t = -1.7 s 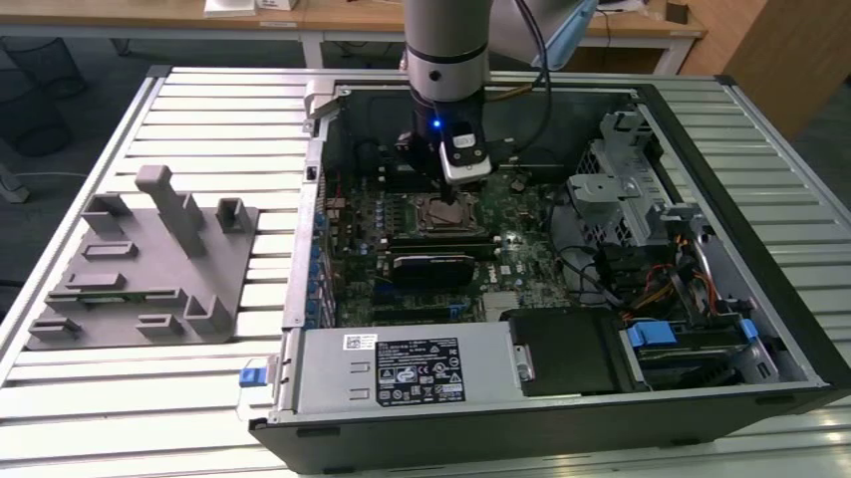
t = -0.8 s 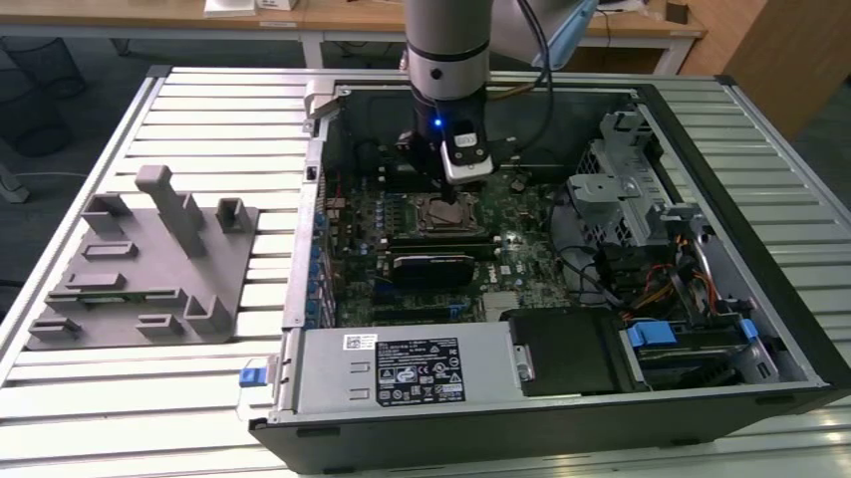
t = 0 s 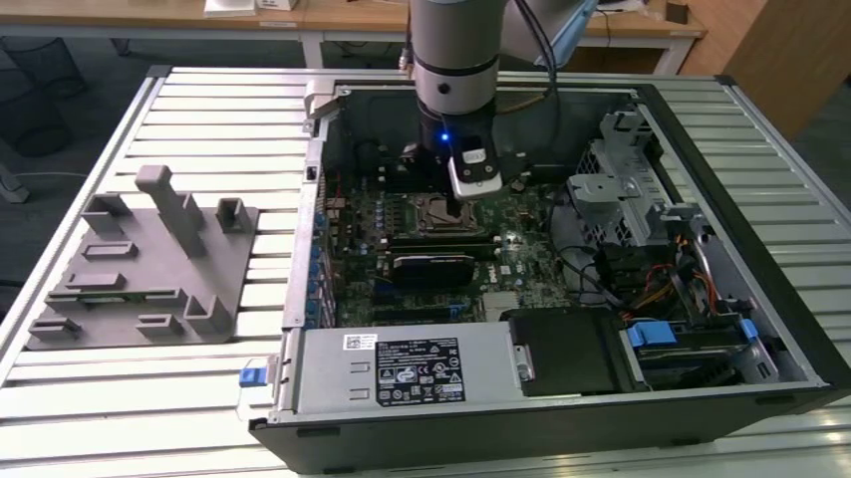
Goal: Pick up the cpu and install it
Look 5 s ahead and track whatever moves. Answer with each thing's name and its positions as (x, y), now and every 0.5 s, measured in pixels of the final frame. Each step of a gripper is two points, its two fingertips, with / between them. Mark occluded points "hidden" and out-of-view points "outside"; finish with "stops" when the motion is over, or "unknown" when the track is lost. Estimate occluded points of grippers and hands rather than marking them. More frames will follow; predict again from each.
gripper: (454, 216)/(454, 216) (456, 221)/(455, 221) (456, 223)/(456, 223) (453, 226)/(452, 226) (448, 228)/(447, 228) (444, 230)/(444, 230) (444, 230)/(444, 230) (443, 231)/(443, 231) (439, 232)/(438, 232) (434, 231)/(433, 231) (430, 231)/(430, 231)

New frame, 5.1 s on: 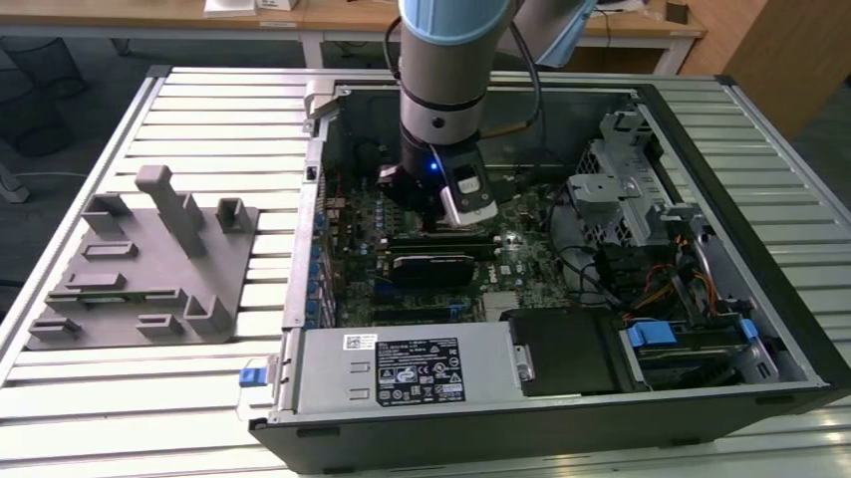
gripper: (430, 232)/(429, 232) (427, 235)/(426, 235) (423, 236)/(422, 236) (419, 236)/(419, 236) stops

